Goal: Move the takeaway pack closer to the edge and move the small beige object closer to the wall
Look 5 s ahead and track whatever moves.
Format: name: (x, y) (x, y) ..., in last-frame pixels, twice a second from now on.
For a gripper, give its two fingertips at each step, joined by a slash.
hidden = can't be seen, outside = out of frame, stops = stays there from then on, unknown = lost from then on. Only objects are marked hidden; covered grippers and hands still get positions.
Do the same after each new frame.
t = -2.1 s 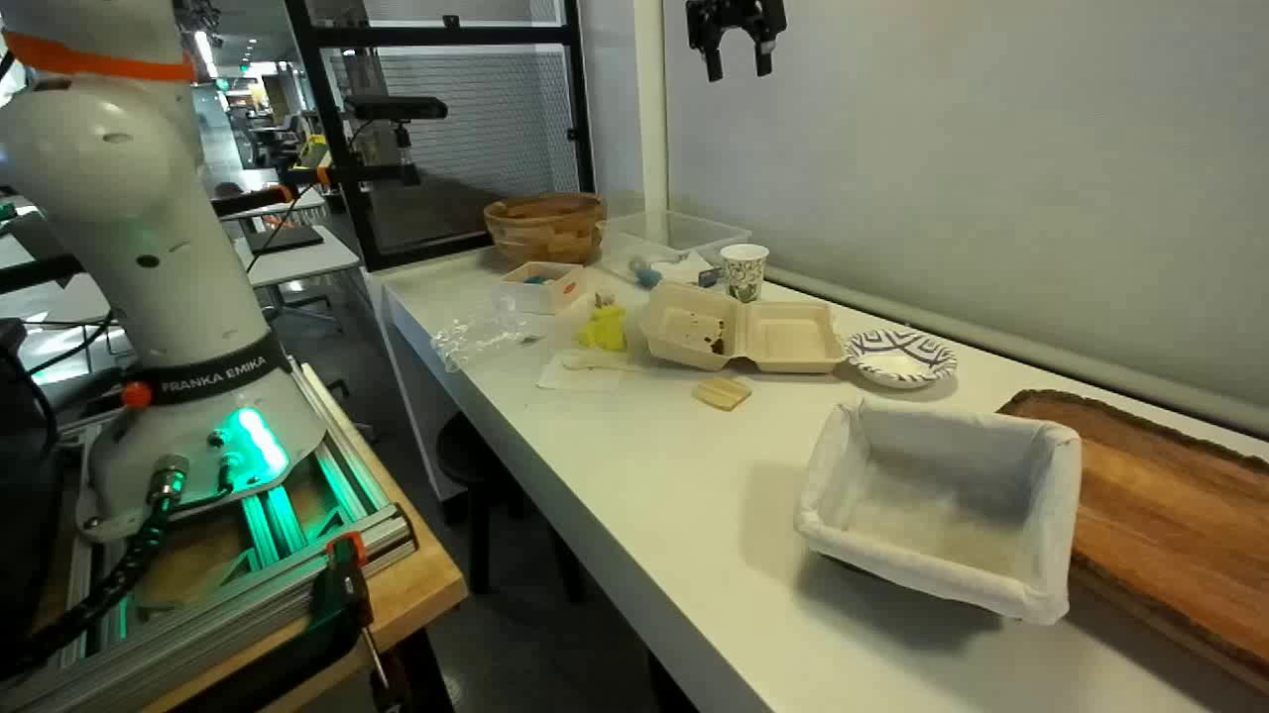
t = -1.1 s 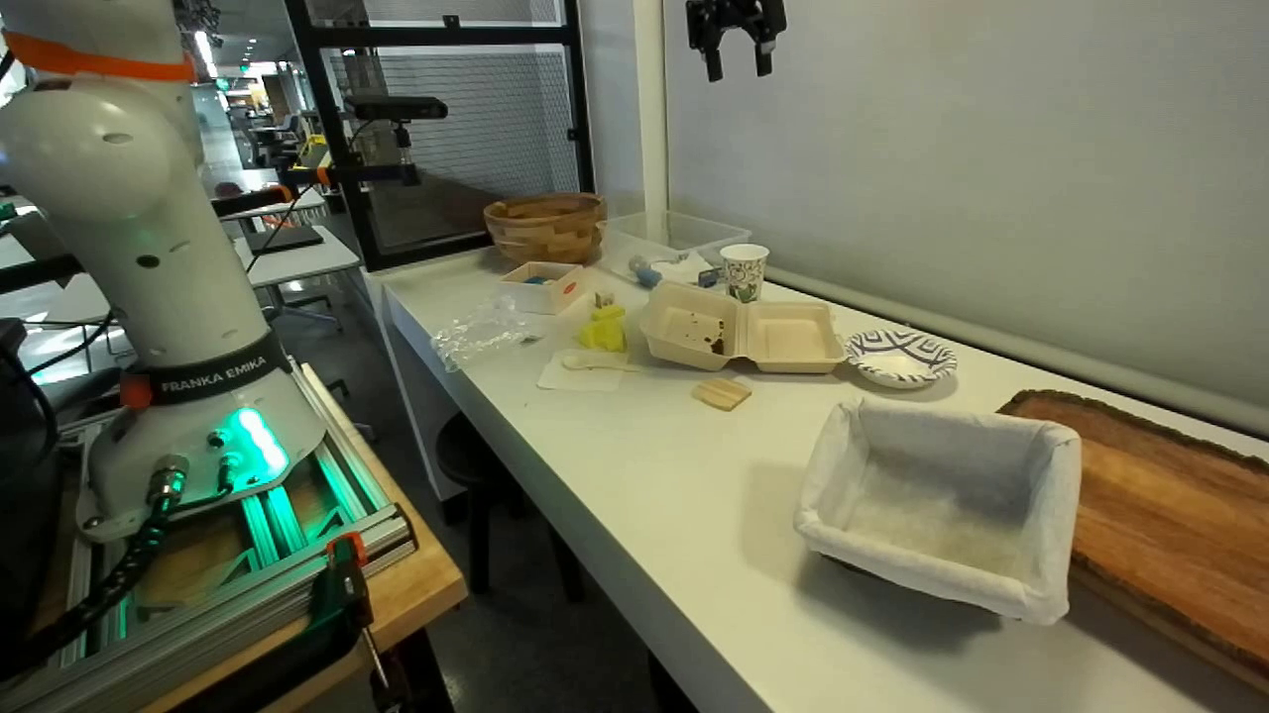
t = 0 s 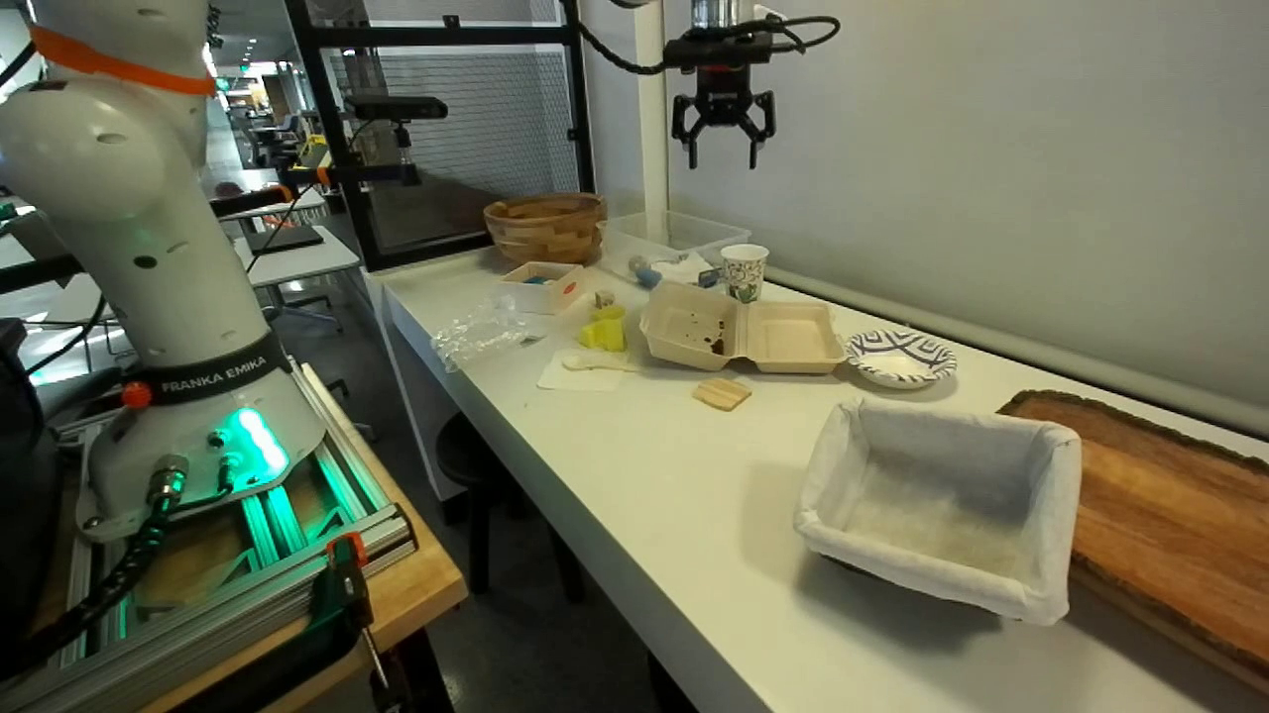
gripper: (752, 168)/(697, 169) (769, 224)/(714, 225) (771, 219)/(717, 221) (766, 259)/(714, 263) (763, 289)/(714, 293) (752, 315)/(726, 317) (759, 319)/(723, 322) (753, 329)/(736, 330) (752, 327)/(743, 328) (751, 319)/(749, 319) (740, 315)/(739, 315)

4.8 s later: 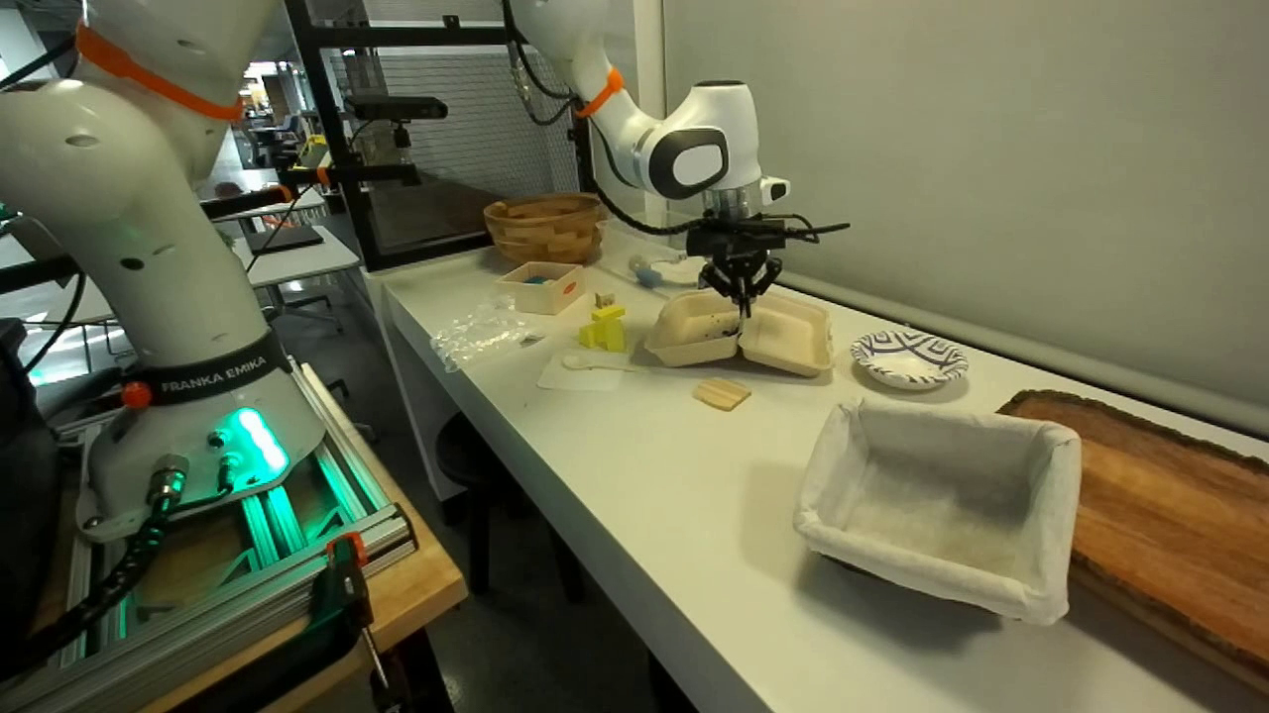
beige clamshell takeaway pack: (740, 333) (727, 340) (717, 355) (705, 371) (692, 385) (669, 407) (657, 424) (648, 439) stops
gripper: (747, 315)/(746, 315) (734, 316)/(732, 315) (726, 326)/(724, 325) (717, 340)/(715, 340) (703, 352)/(701, 352) (677, 375)/(675, 374) (663, 397)/(661, 396) (671, 417)/(642, 404) (729, 361)/(670, 343) (772, 319)/(715, 306) (761, 353)/(707, 335)

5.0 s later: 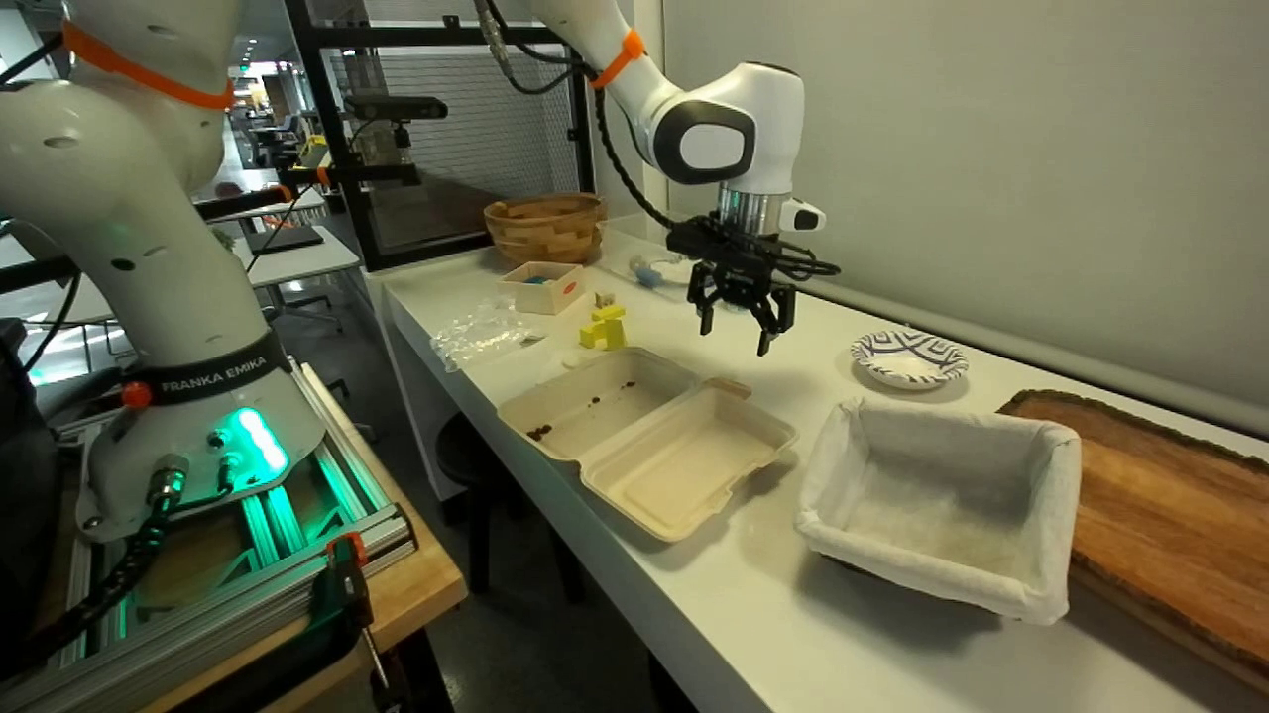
small beige wooden block: (722, 394) (722, 394) (722, 394) (722, 394) (722, 394) (722, 394) (722, 394) (723, 393) (732, 381) (752, 353) (772, 327)
gripper: (761, 353)/(707, 335) (756, 370)/(704, 350) (756, 376)/(705, 354) (762, 381)/(712, 363) (757, 379)/(708, 360) (754, 382)/(704, 364) (752, 392)/(703, 374) (749, 399)/(700, 381) (747, 396)/(708, 383) (767, 372)/(725, 363) (801, 322)/(759, 319)

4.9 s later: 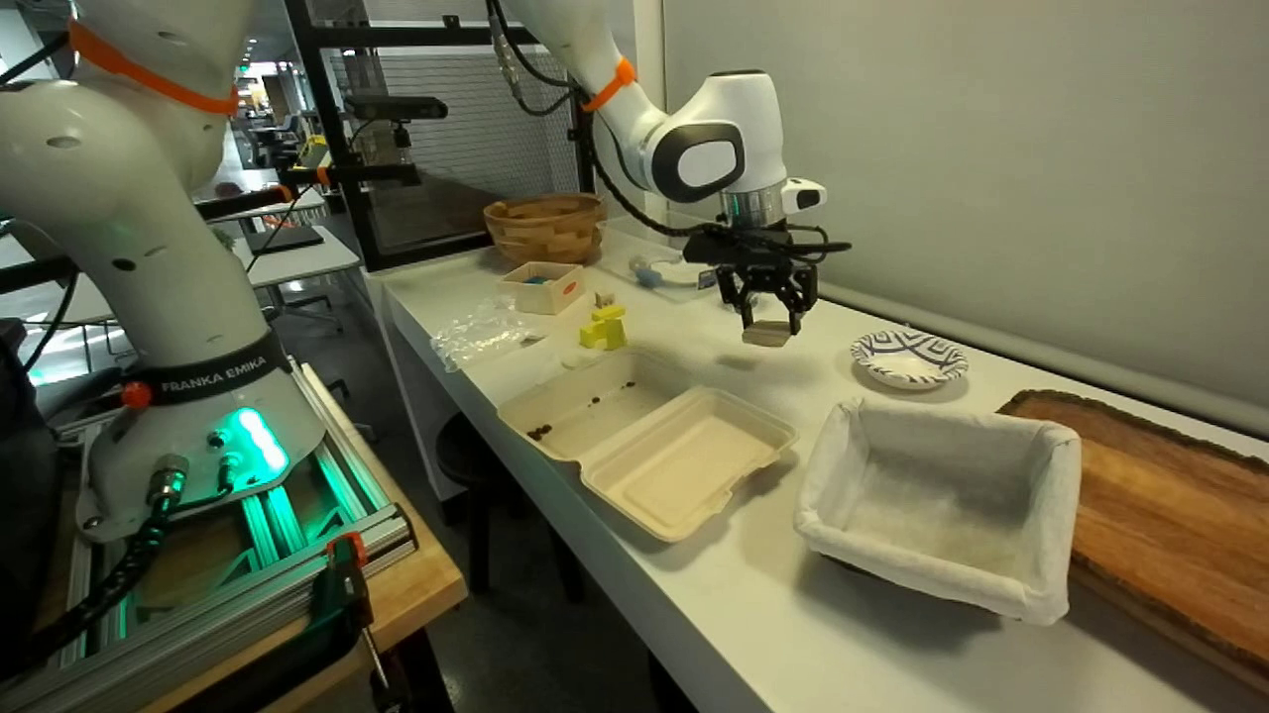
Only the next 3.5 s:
small beige wooden block: (767, 333) (784, 312) (798, 313) (810, 324) stops
gripper: (793, 332)/(751, 328) (812, 307)/(770, 305) (822, 305)/(783, 301) (835, 324)/(798, 316) (841, 324)/(794, 313) (818, 300)/(771, 287) (779, 265)/(734, 255) (695, 250)/(662, 237)

